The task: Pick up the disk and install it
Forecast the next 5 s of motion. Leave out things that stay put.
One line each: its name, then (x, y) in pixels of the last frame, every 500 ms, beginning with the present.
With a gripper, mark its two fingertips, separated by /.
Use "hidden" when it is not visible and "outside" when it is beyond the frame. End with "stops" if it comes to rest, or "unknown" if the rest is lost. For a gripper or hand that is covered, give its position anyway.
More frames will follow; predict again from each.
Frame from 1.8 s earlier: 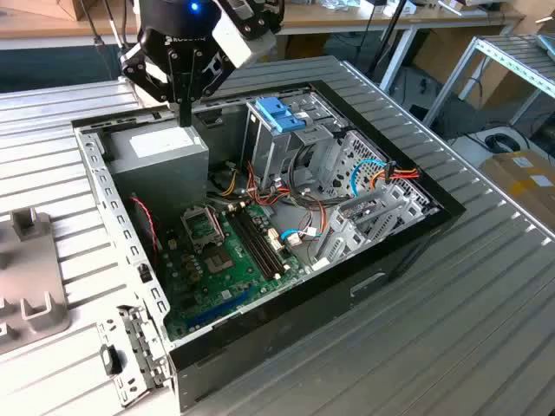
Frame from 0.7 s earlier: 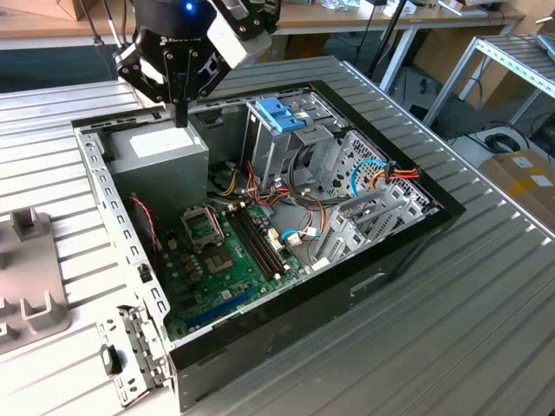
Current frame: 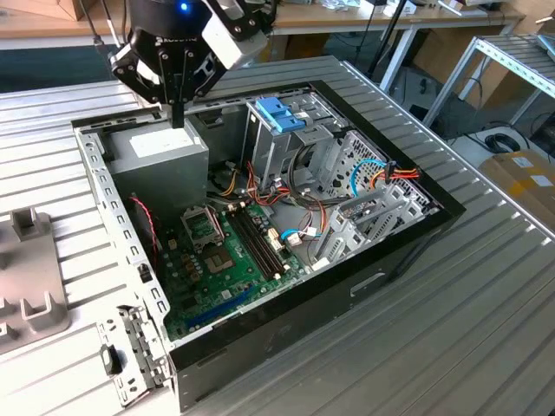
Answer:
gripper: (183, 127)/(183, 127) (179, 128)/(179, 128) (177, 128)/(177, 128) (176, 129)/(176, 129) (173, 129)/(173, 129) (171, 130)/(171, 130) (169, 130)/(169, 130) (167, 130)/(167, 130) (166, 131)/(166, 131) stops

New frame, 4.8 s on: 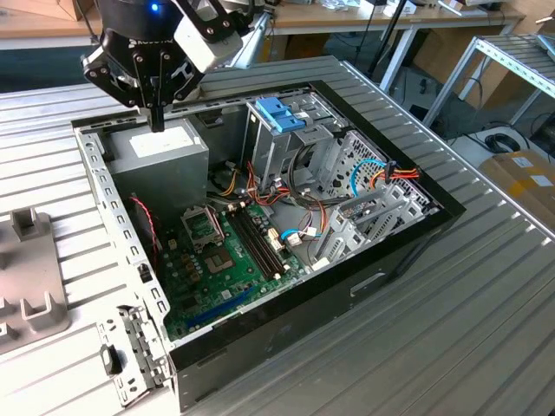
gripper: (164, 131)/(163, 131) (162, 132)/(162, 132) (160, 132)/(160, 132) (157, 133)/(157, 133) (154, 133)/(154, 133) (151, 134)/(151, 134) (149, 134)/(148, 134) (146, 135)/(146, 135) (143, 136)/(143, 136) (140, 136)/(140, 136) (135, 137)/(135, 137)

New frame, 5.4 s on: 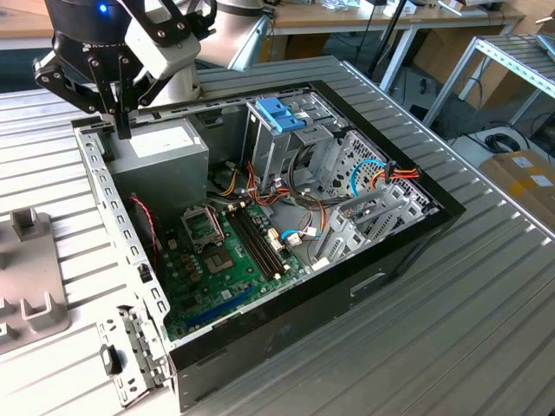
gripper: (132, 138)/(132, 138) (128, 139)/(128, 139) (126, 139)/(126, 139) (123, 140)/(122, 140) (120, 141)/(120, 141) (116, 141)/(116, 141) (113, 142)/(113, 142) (110, 143)/(110, 143) (107, 144)/(107, 144) (104, 144)/(103, 144) (101, 145)/(100, 145)

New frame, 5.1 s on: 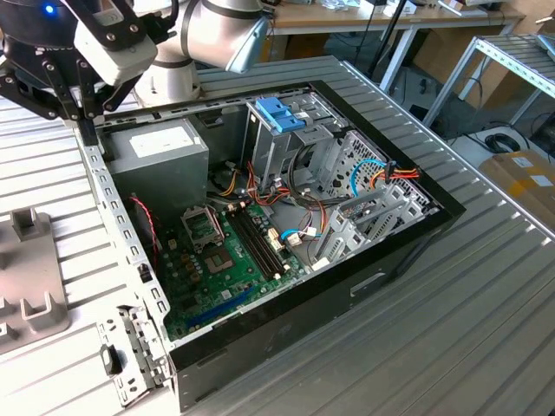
gripper: (100, 145)/(100, 145) (97, 146)/(97, 146) (93, 146)/(93, 146) (90, 147)/(90, 147) (87, 148)/(87, 148) (83, 149)/(83, 149) (79, 149)/(79, 150) (76, 150)/(76, 150) (73, 151)/(73, 151) (70, 151)/(70, 152) (67, 152)/(67, 152)

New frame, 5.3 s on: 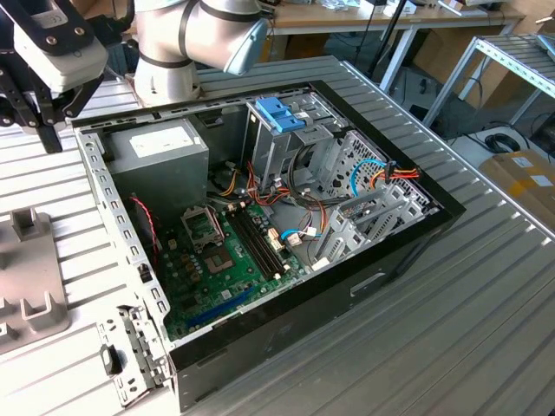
gripper: (64, 153)/(64, 153) (61, 153)/(61, 153) (59, 154)/(59, 154) (56, 155)/(56, 155) (53, 155)/(53, 155) (51, 156)/(51, 156) (48, 156)/(48, 156) (46, 157)/(46, 157) (44, 157)/(43, 157) (39, 158)/(39, 158) (37, 159)/(37, 159)

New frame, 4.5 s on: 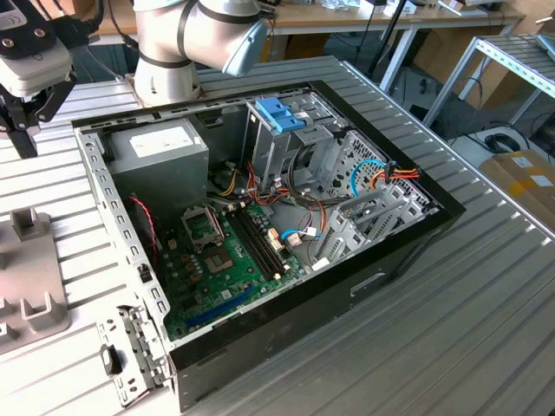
gripper: (39, 158)/(39, 158) (37, 159)/(37, 159) (34, 159)/(34, 159) (31, 160)/(31, 160) (29, 160)/(29, 160) (26, 161)/(26, 161) (23, 162)/(23, 162) (20, 162)/(20, 162) (18, 163)/(17, 163) (15, 163)/(15, 164) (12, 164)/(12, 164)

